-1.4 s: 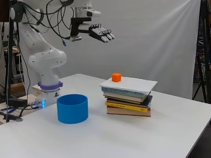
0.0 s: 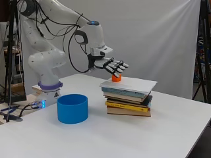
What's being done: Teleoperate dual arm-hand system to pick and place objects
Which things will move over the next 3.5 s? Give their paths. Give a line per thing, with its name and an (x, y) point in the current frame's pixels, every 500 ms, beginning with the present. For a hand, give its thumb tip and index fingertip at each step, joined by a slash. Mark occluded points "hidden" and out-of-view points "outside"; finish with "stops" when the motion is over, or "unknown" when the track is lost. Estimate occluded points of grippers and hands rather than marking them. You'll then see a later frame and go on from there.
orange cube: (116, 77) (112, 78) (110, 78) (111, 77) (114, 70) (100, 72) (81, 93) (78, 104)
five-fingered robot hand: (114, 68)/(128, 66) (115, 61)/(127, 60) (112, 62)/(124, 63) (110, 71)/(120, 72) (112, 68)/(118, 68) (99, 70)/(105, 70) (80, 91)/(86, 92) (80, 88)/(88, 91)

